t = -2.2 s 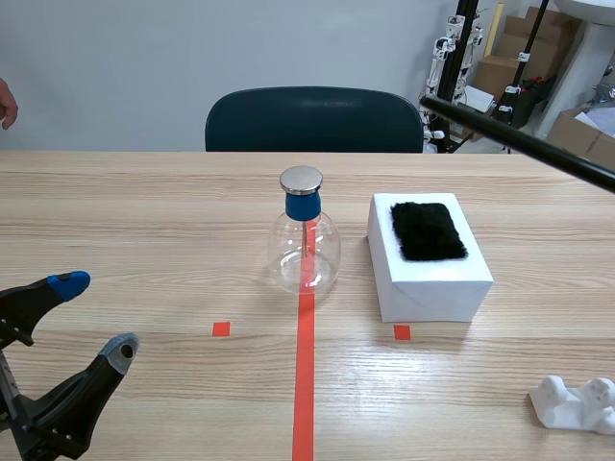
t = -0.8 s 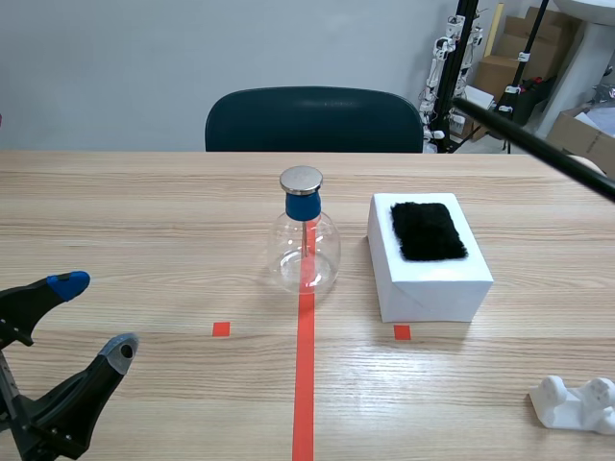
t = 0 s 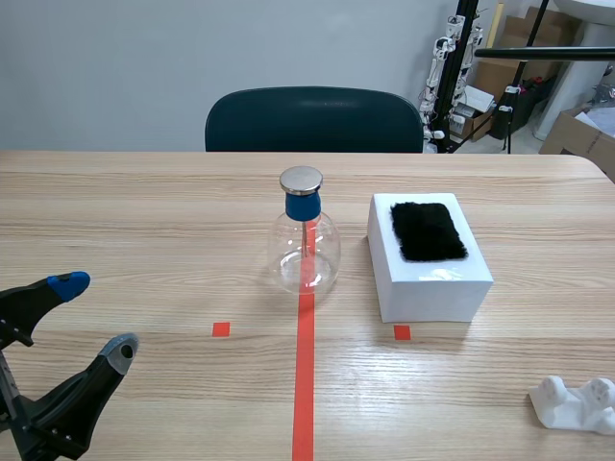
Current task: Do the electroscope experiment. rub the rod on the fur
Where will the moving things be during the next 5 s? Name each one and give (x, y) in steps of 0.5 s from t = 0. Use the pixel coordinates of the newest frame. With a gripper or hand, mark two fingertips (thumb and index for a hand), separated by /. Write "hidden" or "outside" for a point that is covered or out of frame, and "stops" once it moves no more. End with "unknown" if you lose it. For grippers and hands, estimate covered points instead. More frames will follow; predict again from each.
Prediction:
black rod: (567, 54) (524, 157) (526, 179) (521, 202) (520, 206) (524, 202) (518, 204) (522, 202) (530, 198) (526, 202) (521, 205)
hand on the left: outside outside outside outside outside outside outside (47, 102)/(52, 120) (76, 107)/(81, 123) (131, 92)/(132, 108) (185, 78)/(184, 93)
hand on the right: outside outside outside (31, 124)/(41, 136) (111, 118)/(118, 132) (146, 114)/(151, 126) (185, 105)/(190, 115) (258, 81)/(262, 89) (267, 78)/(270, 88) (312, 81)/(316, 90) (357, 84)/(361, 92)

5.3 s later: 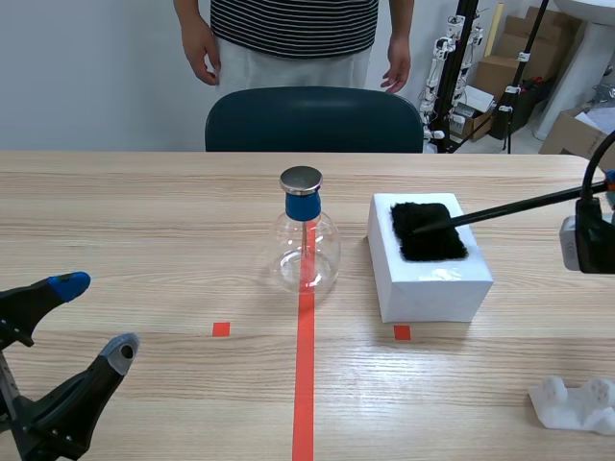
black rod: (519, 206) (515, 207) (511, 211) (517, 197) (530, 172) (543, 146) (516, 166) (444, 193) (432, 234) (428, 250) (428, 249)
right gripper: (608, 175)/(608, 194) (602, 175)/(603, 193) (597, 177)/(598, 196) outside outside outside outside (587, 204)/(575, 227) (566, 255)/(554, 276) (557, 275)/(546, 295) (557, 273)/(546, 294)
hand on the left: (218, 69)/(215, 84) (90, 95)/(94, 109) outside outside outside outside outside outside outside outside outside
hand on the right: (383, 85)/(388, 93) (292, 85)/(303, 94) (253, 90)/(264, 98) (194, 103)/(204, 110) (114, 120)/(122, 128) (34, 138)/(40, 145) outside outside outside outside outside

